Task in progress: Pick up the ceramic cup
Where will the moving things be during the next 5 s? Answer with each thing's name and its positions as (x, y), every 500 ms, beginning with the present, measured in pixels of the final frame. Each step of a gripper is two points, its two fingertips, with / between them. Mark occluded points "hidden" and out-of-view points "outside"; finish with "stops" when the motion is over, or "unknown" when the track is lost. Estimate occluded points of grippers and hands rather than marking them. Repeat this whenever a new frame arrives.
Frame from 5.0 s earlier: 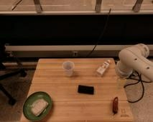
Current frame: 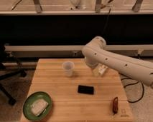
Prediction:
robot's right gripper: (95, 76)/(84, 63) (92, 76)/(81, 63) (90, 75)/(79, 64) (87, 75)/(76, 64) (85, 75)/(74, 65) (84, 76)/(73, 65) (83, 76)/(72, 66) (83, 76)/(72, 66) (82, 76)/(71, 67) (80, 78)/(69, 69) (77, 77)/(70, 72)

